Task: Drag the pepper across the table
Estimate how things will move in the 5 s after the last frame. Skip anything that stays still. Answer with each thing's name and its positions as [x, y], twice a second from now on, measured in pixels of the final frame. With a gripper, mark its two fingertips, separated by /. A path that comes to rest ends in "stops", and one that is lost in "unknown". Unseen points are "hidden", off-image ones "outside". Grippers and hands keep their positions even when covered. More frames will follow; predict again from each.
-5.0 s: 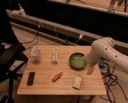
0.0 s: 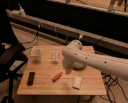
robot's right gripper: [67, 75]/[63, 67] [63, 77]/[59, 67] [63, 77]/[57, 64] [61, 78]/[56, 68] [60, 77]/[56, 70] [59, 78]/[55, 71] [59, 78]/[56, 71] [60, 80]/[56, 70] [60, 82]/[54, 70] [59, 84]/[54, 74] [58, 81]/[54, 74]

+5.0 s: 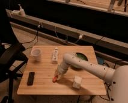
robot's right gripper: [58, 81]/[54, 74] [58, 81]/[55, 74] [61, 82]/[57, 75] [59, 82]/[55, 75] [63, 82]/[59, 75] [61, 83]/[57, 75] [62, 86]/[56, 74] [58, 86]/[53, 76] [57, 84]/[55, 79] stops

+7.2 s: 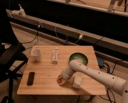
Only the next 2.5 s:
red pepper: [62, 79] [63, 78] [64, 77] [65, 77] [68, 77] [71, 78]
robot's right gripper: [60, 83]/[59, 81] [60, 80]/[60, 79] [62, 80]/[62, 79] [63, 80]/[62, 79] [66, 80]/[65, 79] [69, 80]/[69, 79]

